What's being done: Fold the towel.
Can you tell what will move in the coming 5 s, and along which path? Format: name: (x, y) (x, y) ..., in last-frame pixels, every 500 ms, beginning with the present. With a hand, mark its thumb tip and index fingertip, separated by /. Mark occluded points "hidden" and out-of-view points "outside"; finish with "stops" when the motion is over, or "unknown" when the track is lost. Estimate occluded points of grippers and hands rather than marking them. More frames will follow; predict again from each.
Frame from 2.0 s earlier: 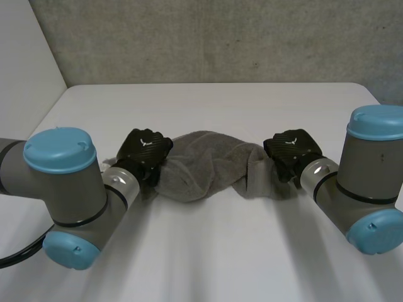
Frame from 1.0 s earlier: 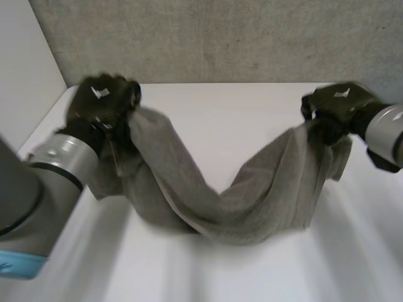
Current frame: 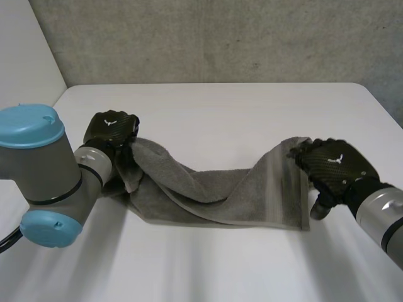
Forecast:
grey towel: (212, 189) (214, 189) (214, 189) (214, 189) (214, 189) (215, 189) (215, 189) (216, 190) (215, 187) (210, 172) (204, 158)
left robot hand: (125, 164)/(132, 144) (125, 165)/(134, 146) (126, 165)/(134, 146) (126, 165)/(134, 146) (126, 166)/(134, 146) (127, 166)/(135, 147) (127, 166)/(134, 147) (127, 167)/(135, 148) (125, 165)/(133, 146) (115, 150)/(124, 132) (105, 134)/(115, 119)
right robot hand: (317, 216)/(290, 155) (292, 234)/(270, 198) (290, 224)/(270, 199) (289, 228)/(265, 189) (288, 227)/(268, 194) (292, 217)/(273, 195) (296, 217)/(276, 192) (298, 219)/(279, 197) (301, 213)/(283, 193) (305, 172)/(288, 154) (309, 132)/(294, 114)

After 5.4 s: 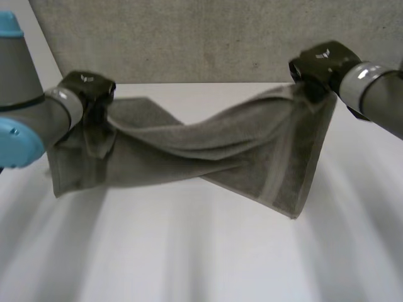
grey towel: (200, 146) (201, 152) (201, 159) (200, 166) (200, 169) (201, 156) (218, 160) (220, 144) (215, 146) (215, 153) (220, 170)
left robot hand: (98, 122)/(107, 108) (99, 147)/(111, 127) (101, 172)/(115, 146) (107, 194)/(125, 170) (111, 213)/(130, 187) (98, 182)/(111, 160) (94, 150)/(107, 131) (105, 107)/(116, 91) (106, 140)/(117, 122) (100, 176)/(113, 154) (79, 178)/(96, 150)
right robot hand: (313, 99)/(298, 83) (314, 135)/(297, 117) (315, 171)/(296, 151) (324, 189)/(305, 168) (326, 191)/(308, 170) (345, 162)/(327, 138) (353, 135)/(333, 115) (336, 109)/(320, 92) (330, 145)/(312, 126) (337, 176)/(317, 154) (363, 191)/(337, 165)

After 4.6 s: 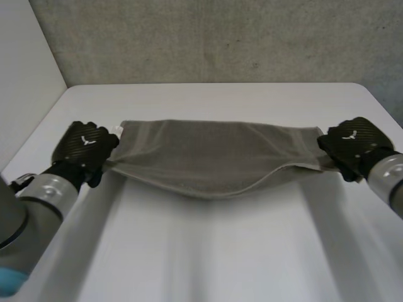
grey towel: (217, 157) (220, 171) (221, 173) (222, 171) (222, 170) (237, 170) (261, 171) (280, 176) (250, 176) (238, 176) (238, 176)
left robot hand: (93, 185)/(108, 162) (88, 174)/(104, 149) (115, 157)/(130, 132) (124, 144)/(142, 101) (123, 160)/(145, 107) (119, 177)/(143, 121) (119, 181)/(142, 123) (120, 173)/(141, 113) (139, 156)/(157, 92) (185, 171)/(207, 108) (195, 193)/(215, 135)
right robot hand: (349, 179)/(329, 155) (358, 188)/(334, 164) (344, 172)/(326, 146) (345, 153)/(330, 110) (335, 175)/(315, 132) (351, 190)/(329, 154) (388, 181)/(371, 152) outside (217, 181)/(192, 155) (266, 200)/(240, 159) (307, 209)/(286, 173)

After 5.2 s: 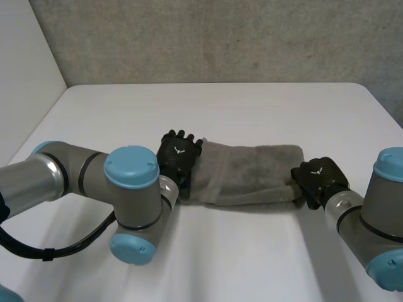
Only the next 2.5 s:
grey towel: (238, 176) (242, 175) (246, 175) (247, 174) (236, 176) (226, 177)
left robot hand: (184, 198)/(200, 142) (180, 192)/(196, 135) (175, 186)/(191, 127) (173, 181)/(190, 121) (186, 178)/(202, 118) (198, 175)/(214, 115)
right robot hand: (313, 207)/(297, 181) (316, 200)/(301, 173) (320, 192)/(306, 166) (317, 187)/(303, 158) (289, 188)/(273, 149) (261, 190)/(243, 141)

